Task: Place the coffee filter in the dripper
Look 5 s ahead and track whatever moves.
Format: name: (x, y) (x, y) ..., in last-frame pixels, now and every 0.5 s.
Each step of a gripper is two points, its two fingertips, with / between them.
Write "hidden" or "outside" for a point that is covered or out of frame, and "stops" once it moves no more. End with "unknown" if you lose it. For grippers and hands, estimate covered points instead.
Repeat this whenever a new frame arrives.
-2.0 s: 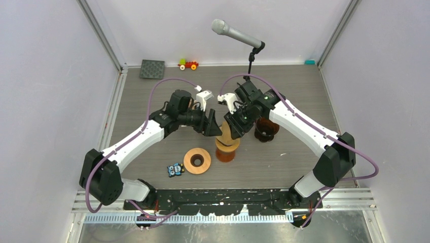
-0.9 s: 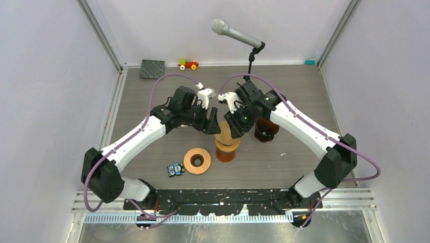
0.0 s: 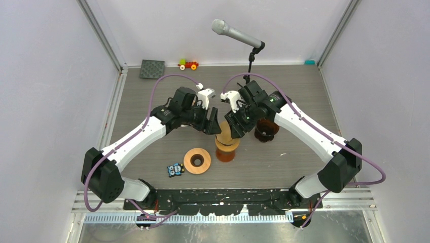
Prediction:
robot's left gripper: (210, 126)/(221, 131) (211, 123)/(221, 129) (211, 121)/(222, 129) (210, 119)/(221, 128) (205, 115)/(217, 124) (191, 103)/(204, 108) (188, 108)/(201, 117) (196, 113)/(205, 123) (211, 117)/(221, 128) (211, 123)/(222, 133) (212, 126)/(223, 135)
robot's right gripper: (233, 137)/(239, 130) (232, 134)/(239, 127) (233, 133)/(240, 126) (234, 133)/(241, 125) (238, 123)/(246, 115) (260, 115)/(269, 111) (263, 120)/(272, 117) (252, 120)/(260, 116) (236, 130)/(244, 124) (235, 134)/(242, 129) (234, 137)/(241, 132)

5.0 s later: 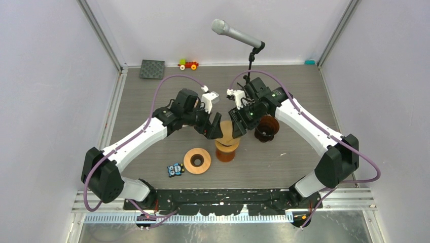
robot's left gripper: (212, 127)/(223, 136) (212, 126)/(223, 136) (212, 126)/(223, 135) (212, 126)/(223, 135) (211, 126)/(223, 135) (211, 126)/(223, 135) (211, 125)/(223, 134) (211, 122)/(223, 133) (211, 115)/(223, 128) (196, 102)/(210, 113) (187, 92)/(202, 102)
robot's right gripper: (234, 137)/(240, 132) (234, 138)/(238, 134) (234, 137)/(236, 135) (234, 136)/(235, 135) (233, 137)/(237, 134) (233, 138)/(237, 135) (233, 135)/(238, 131) (234, 132)/(241, 124) (246, 121)/(254, 114) (253, 139)/(259, 132) (246, 151)/(249, 142)

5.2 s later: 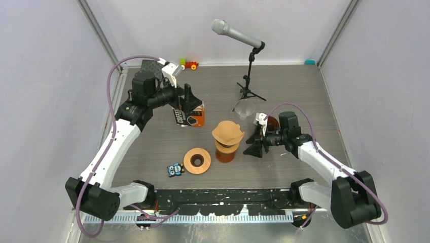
brown paper coffee filter: (228, 133) (226, 132) (223, 131) (218, 128) (212, 124) stops
amber carafe with wood-collared dripper: (226, 149) (225, 148) (222, 147) (218, 144) (213, 141) stops
dark brown dripper with handle: (266, 130) (266, 130) (266, 130) (266, 130) (266, 130) (266, 130) (266, 130) (265, 131) (261, 136) (254, 141) (251, 144)
robot's left gripper: (186, 92)/(201, 101) (186, 91)/(201, 100) (185, 91)/(200, 99) (177, 90)/(194, 97) (172, 86)/(190, 92) (172, 84)/(190, 89) (174, 87)/(192, 93) (174, 87)/(192, 94) (174, 87)/(191, 95) (172, 95)/(189, 104) (165, 120)/(177, 132)
robot's right gripper: (244, 152)/(246, 142) (237, 152)/(238, 143) (229, 151)/(230, 142) (221, 147)/(223, 139) (217, 142)/(220, 133) (240, 123)/(247, 114) (269, 121)/(279, 115) (273, 130)/(280, 127) (271, 131)/(271, 130) (261, 137)/(261, 137) (259, 135)/(267, 131)

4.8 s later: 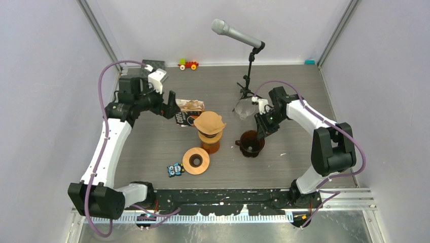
wooden ring holder: (196, 160) (196, 160) (196, 160) (196, 161) (196, 162) (195, 161) (193, 160) (191, 161) (190, 160) stops
robot's left gripper: (164, 101)/(180, 109) (168, 132)/(177, 147) (179, 140)/(186, 156) (183, 145)/(190, 161) (184, 143)/(192, 159) (185, 144)/(193, 159) (184, 143)/(192, 158) (181, 145)/(189, 161) (183, 145)/(190, 160) (182, 147)/(186, 154) (180, 144)/(183, 150)
robot's right gripper: (258, 139)/(261, 138) (261, 131)/(269, 127) (263, 131)/(271, 127) (264, 132)/(273, 128) stops

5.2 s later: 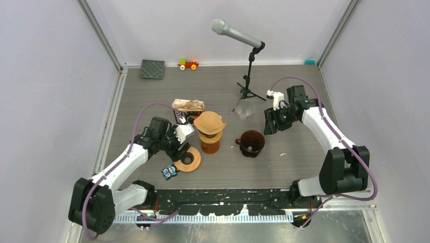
wooden ring holder: (187, 159) (187, 159) (185, 160) (179, 151) (178, 142) (213, 120) (242, 116) (249, 125) (255, 135) (254, 138) (254, 138)
robot's left gripper: (178, 144)/(185, 155) (178, 148)/(186, 159) (180, 149)/(184, 155) (174, 141)/(178, 148) (171, 130)/(176, 138) (205, 106)/(209, 115) (240, 101)/(243, 110) (249, 110)/(252, 117) (251, 123)/(255, 129) (250, 127)/(253, 134) (249, 128)/(253, 134)
robot's right gripper: (265, 133)/(273, 130) (265, 133)/(273, 130) (265, 133)/(273, 130) (265, 131)/(273, 127) (265, 123)/(273, 120) (259, 109)/(266, 105) (261, 109)/(268, 105) (286, 107)/(296, 107) (294, 109)/(303, 112) (292, 110)/(300, 112) (291, 110)/(299, 112)

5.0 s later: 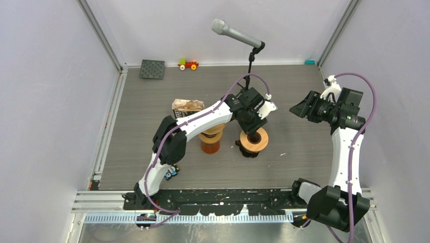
clear glass dripper cone: hidden hidden hidden hidden hidden (245, 109) (245, 109) (248, 105) (261, 112) (261, 125) (256, 131)
robot's left gripper: (250, 128)/(253, 134) (249, 128)/(253, 135) (248, 128)/(252, 135) (249, 118)/(256, 131) (245, 102)/(254, 121) (227, 105)/(237, 125) (227, 103)/(237, 122) (227, 100)/(238, 120) (235, 96)/(250, 113) (242, 105)/(254, 116) (244, 111)/(254, 120)
robot's right gripper: (291, 110)/(299, 112) (291, 110)/(299, 113) (290, 110)/(298, 113) (288, 111)/(295, 114) (267, 107)/(275, 108) (252, 105)/(260, 105) (252, 107)/(255, 108) (256, 104)/(256, 104) (275, 104)/(275, 104) (268, 123)/(268, 123) (264, 125)/(264, 125)

